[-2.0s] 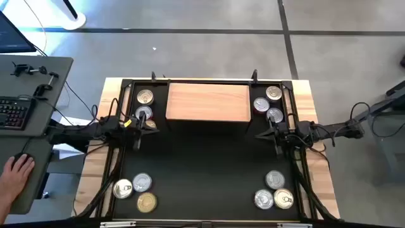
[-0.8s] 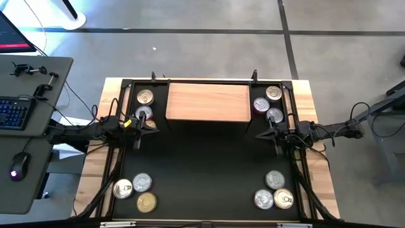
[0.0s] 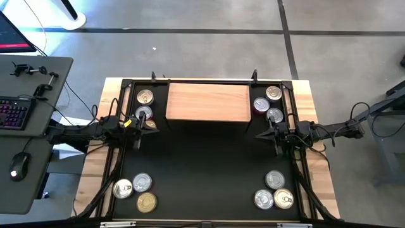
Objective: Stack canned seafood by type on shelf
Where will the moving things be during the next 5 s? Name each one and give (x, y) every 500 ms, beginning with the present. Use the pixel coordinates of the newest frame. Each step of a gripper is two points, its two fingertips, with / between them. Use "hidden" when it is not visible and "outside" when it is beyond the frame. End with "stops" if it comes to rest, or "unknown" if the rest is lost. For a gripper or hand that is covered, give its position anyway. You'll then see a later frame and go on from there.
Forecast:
silver can with white label: (275, 180) (275, 180) (275, 180) (275, 180) (275, 180) (257, 177) (228, 171) (215, 169) (213, 168) stops
left gripper: (159, 131)/(159, 130) (159, 131)/(159, 130) (159, 131)/(159, 130) (159, 131)/(159, 130) (159, 131)/(159, 130) (159, 131)/(159, 130) (159, 130)/(159, 129) (156, 125)/(156, 122) (173, 141)/(176, 135) (195, 162)/(201, 154) (202, 172)/(210, 162)
right gripper: (255, 137)/(255, 136) (267, 124)/(267, 122) (279, 112)/(280, 108) (274, 153)/(268, 141) (277, 177)/(264, 168) (261, 180)/(249, 172) (232, 176)/(222, 166) (220, 173)/(210, 165) (223, 173)/(214, 162) (229, 174)/(221, 159) (227, 176)/(221, 159)

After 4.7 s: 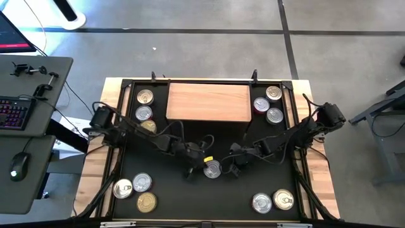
silver can with white label: (213, 168) (211, 169) (208, 170) (202, 172) (199, 172) (201, 170) hidden hidden hidden hidden hidden
left gripper: (203, 171)/(211, 161) (202, 173)/(209, 163) (200, 174)/(207, 164) (197, 166)/(204, 158) (185, 152)/(190, 145) (171, 141)/(172, 139) (165, 133)/(166, 131) (160, 125)/(160, 123) (159, 119)/(159, 117) (162, 118)/(162, 116) (162, 117)/(162, 116)
right gripper: (231, 175)/(223, 158) (224, 176)/(219, 160) (217, 177)/(214, 161) (212, 176)/(207, 161) (208, 174)/(201, 165) (206, 168)/(198, 165) (207, 158)/(199, 155) (208, 149)/(201, 145) (220, 123)/(216, 117) (235, 101)/(234, 93) (238, 100)/(237, 92)

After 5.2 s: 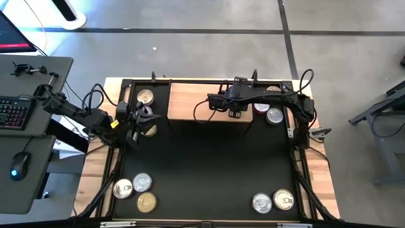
silver can with red label: (261, 203) (261, 203) (261, 203) (261, 203) (261, 203) (261, 203) (261, 203) (261, 203) (252, 196) (236, 184) (220, 172)
left gripper: (161, 117)/(161, 115) (161, 117)/(161, 115) (161, 117)/(161, 115) (161, 117)/(161, 115) (161, 117)/(161, 115) (161, 117)/(161, 115) (161, 124)/(161, 122) (169, 133)/(169, 131) (178, 140)/(178, 138) (183, 147)/(184, 145) (189, 154)/(189, 152)
right gripper: (238, 99)/(237, 92) (238, 99)/(237, 91) (239, 99)/(237, 91) (242, 97)/(238, 87) (243, 96)/(237, 86) (244, 98)/(239, 85) (242, 102)/(239, 88) (253, 160)/(245, 149) (253, 193)/(241, 183) (239, 185)/(228, 174) (225, 177)/(216, 164)

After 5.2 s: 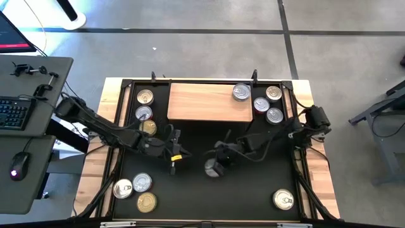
silver can with red label: (214, 167) (212, 166) (210, 164) (208, 162) (204, 161) (203, 158) (204, 156) (205, 154) (206, 155) stops
left gripper: (191, 156)/(192, 155) (195, 159)/(196, 157) (199, 162)/(199, 160) (202, 164)/(202, 162) (201, 163)/(201, 161) (196, 163)/(197, 161) (187, 163)/(187, 161) (177, 163)/(178, 161) (176, 164)/(177, 162) stops
right gripper: (219, 174)/(211, 160) (217, 173)/(210, 159) (215, 171)/(209, 157) (212, 170)/(208, 155) (207, 167)/(205, 154) (208, 164)/(204, 151) (208, 160)/(203, 151) (209, 157)/(201, 152) (210, 157)/(202, 154) stops

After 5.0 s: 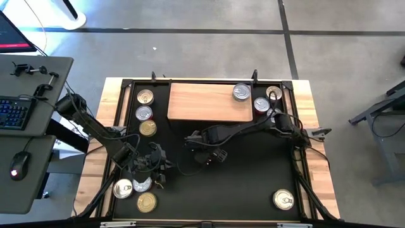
silver can with red label: (206, 158) hidden hidden hidden (222, 90) stops
left gripper: (176, 167)/(177, 165) (175, 167)/(175, 165) (177, 165)/(177, 163) (178, 162)/(179, 160) (179, 158)/(180, 156) (180, 158)/(181, 156) (182, 153)/(183, 151) (188, 124)/(188, 122) (200, 95)/(200, 93) (207, 90)/(208, 88) (213, 90)/(214, 88)
right gripper: (210, 160)/(202, 156) (208, 158)/(200, 154) (208, 126)/(202, 120) (215, 113)/(211, 105) (222, 101)/(219, 89) (226, 101)/(223, 87) (231, 108)/(228, 92) (239, 108)/(238, 91) (245, 111)/(245, 94) (248, 118)/(248, 102) (250, 124)/(249, 110)

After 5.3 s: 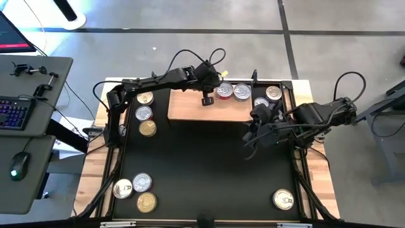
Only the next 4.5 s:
silver pull-tab can: (274, 116) hidden hidden (274, 116) (274, 116) (274, 116) (274, 117) (274, 123) (275, 127) (271, 129)
left gripper: (217, 90)/(218, 88) (209, 91)/(209, 89) (200, 97)/(201, 95) (193, 116)/(193, 114) (184, 127)/(184, 125) (180, 131)/(180, 129) (179, 129)/(179, 128) (180, 127)/(180, 125) stops
right gripper: (251, 129)/(250, 115) (253, 122)/(253, 107) (257, 116)/(257, 100) (265, 115)/(264, 99) (268, 113)/(266, 99) (270, 112)/(266, 99) (271, 119)/(270, 106) (273, 129)/(273, 115) (274, 134)/(273, 119) (271, 135)/(270, 120)

